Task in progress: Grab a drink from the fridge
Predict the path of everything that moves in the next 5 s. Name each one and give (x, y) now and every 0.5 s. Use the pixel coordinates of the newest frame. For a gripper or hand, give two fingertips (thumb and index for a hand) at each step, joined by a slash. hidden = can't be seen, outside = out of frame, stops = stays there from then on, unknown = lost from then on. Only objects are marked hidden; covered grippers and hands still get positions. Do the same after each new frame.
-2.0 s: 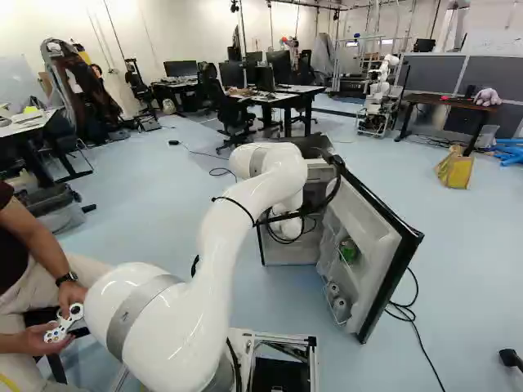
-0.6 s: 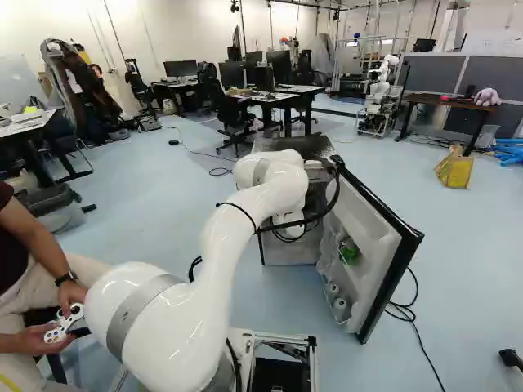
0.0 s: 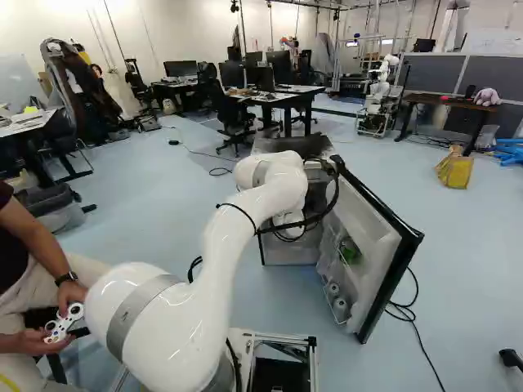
robot gripper: (288, 198)/(308, 198) (292, 198)/(305, 198) (293, 198)/(304, 198) (291, 199)/(303, 199) (290, 200)/(301, 200) (288, 201)/(300, 201) (286, 202)/(298, 202) (284, 201)/(297, 201) (283, 200)/(296, 200) stops

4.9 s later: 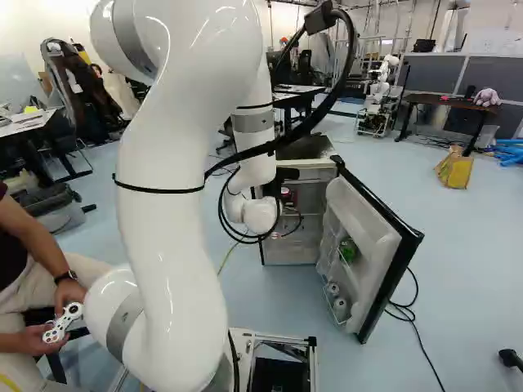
red soda can: (285, 198) (284, 197) (284, 195) (283, 191) (283, 184) (283, 175) (283, 164) (284, 153) (285, 146) stops
robot gripper: (279, 198)/(293, 198) (277, 197)/(292, 197) (277, 195)/(291, 195) (276, 191)/(291, 191) (275, 182)/(291, 182) (275, 172)/(291, 172) (276, 161)/(291, 161) (277, 151)/(292, 151) (278, 144)/(293, 144) stops

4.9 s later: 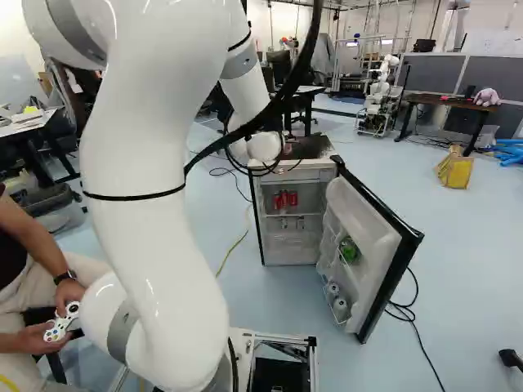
robot gripper: (278, 142)/(293, 142) (279, 143)/(293, 143) (279, 145)/(293, 145) (279, 145)/(293, 145) (278, 145)/(294, 145) (275, 144)/(298, 144) (273, 144)/(303, 144) (276, 145)/(305, 146) (293, 149)/(318, 154) (318, 155)/(335, 163) (336, 161)/(347, 170)
hand on the left: (53, 324)/(71, 335) (53, 324)/(71, 335) (53, 324)/(71, 335) (53, 324)/(71, 335) (50, 329)/(71, 335) (46, 337)/(72, 335) (48, 334)/(72, 335) (52, 326)/(71, 335) stops

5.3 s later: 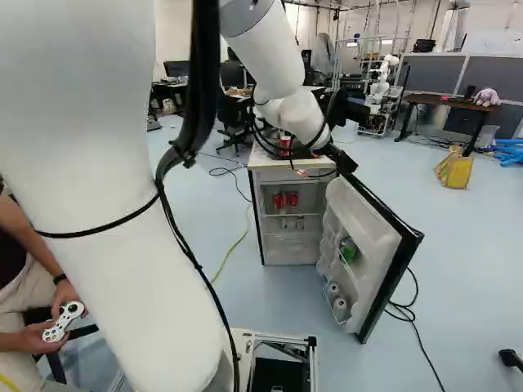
robot gripper: (343, 164)/(352, 172) (352, 168)/(359, 176) (360, 172)/(366, 182) (370, 175)/(376, 186) (383, 177)/(390, 188) (393, 180)/(400, 193) (396, 192)/(402, 205) (400, 201)/(406, 215) (400, 203)/(405, 216) (394, 207)/(399, 221) (385, 209)/(389, 224)

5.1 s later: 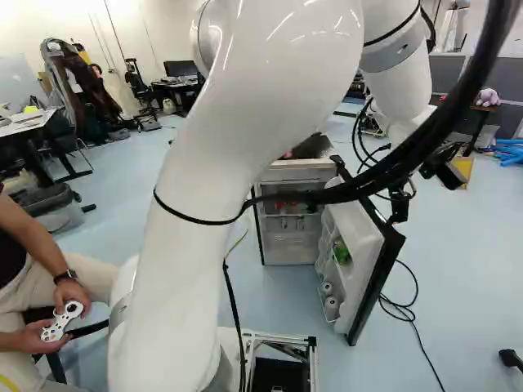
black mini fridge door: (358, 252) (349, 253) (324, 253) (310, 247) (302, 239) (296, 233) (295, 228) (295, 224) (295, 221) stops
robot gripper: (383, 209)/(387, 225) (372, 209)/(375, 225) (363, 220)/(362, 225) (351, 220)/(349, 225) (341, 218)/(338, 223) (332, 216)/(329, 221) (327, 216)/(325, 221) (322, 216)/(320, 220) (316, 216)/(315, 220) (313, 217)/(312, 222) (312, 221)/(311, 225)

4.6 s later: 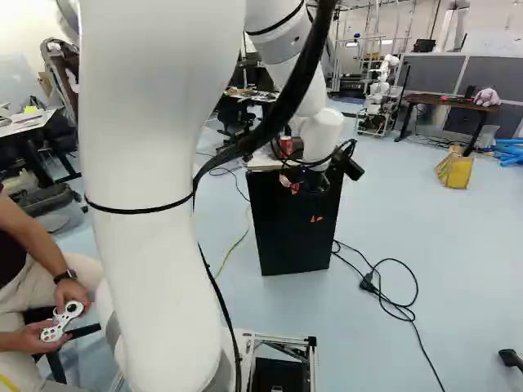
robot gripper: (313, 217)/(311, 222) (311, 221)/(311, 226) (309, 221)/(310, 226) (306, 216)/(307, 220) (302, 206)/(305, 209) (297, 198)/(300, 201) (294, 195)/(298, 197) stops

